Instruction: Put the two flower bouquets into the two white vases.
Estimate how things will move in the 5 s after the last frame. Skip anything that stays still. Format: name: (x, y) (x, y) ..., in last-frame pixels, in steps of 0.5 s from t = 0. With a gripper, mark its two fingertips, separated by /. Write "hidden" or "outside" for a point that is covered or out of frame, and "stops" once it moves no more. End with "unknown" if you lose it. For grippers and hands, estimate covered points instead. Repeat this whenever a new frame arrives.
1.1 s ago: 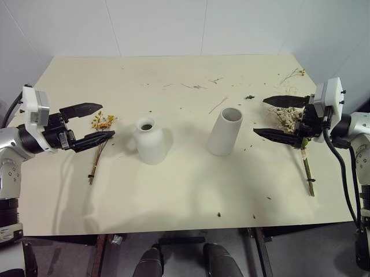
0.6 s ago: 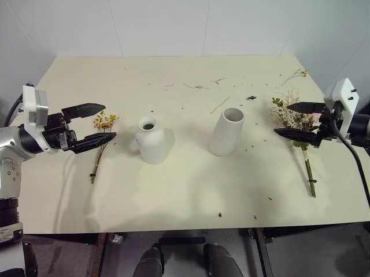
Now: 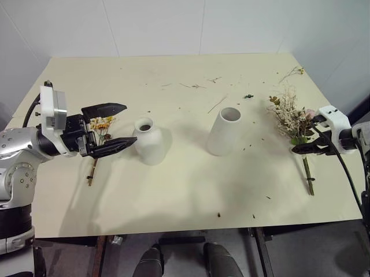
large bouquet with pink roses: (295, 128) (291, 101) (288, 60) (284, 12) (251, 38) (218, 70) (218, 70) (219, 70) (220, 70) stops
small yellow dried flower bouquet: (100, 140) (100, 140) (100, 140) (100, 140) (100, 140) (100, 140) (100, 140) (102, 131) (109, 82) (116, 34) (140, 39)
left gripper: (127, 107)/(138, 138) (125, 103)/(137, 134) (124, 97)/(137, 128) (128, 95)/(141, 124) (123, 98)/(138, 125) (99, 99)/(116, 122) (105, 140)/(111, 150) (109, 156)/(109, 158) (117, 115)/(119, 117) (126, 73)/(128, 75) (147, 80)/(150, 83)
right gripper: (294, 148)/(291, 151) (291, 132)/(289, 134) (284, 95)/(282, 98) (258, 39)/(254, 42) (241, 76)/(234, 82) (262, 75)/(245, 95) (254, 95)/(245, 123) (247, 107)/(242, 141) (246, 105)/(241, 138) (246, 103)/(239, 135) (247, 100)/(238, 131)

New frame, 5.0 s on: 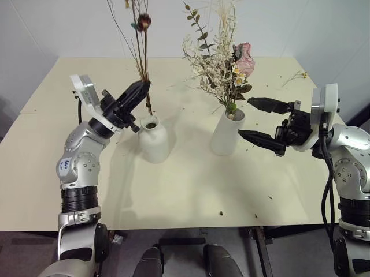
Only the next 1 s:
small yellow dried flower bouquet: (140, 39) (151, 82) (151, 104)
left gripper: (147, 80)/(150, 83) (147, 94)/(154, 99) (128, 101)/(145, 121)

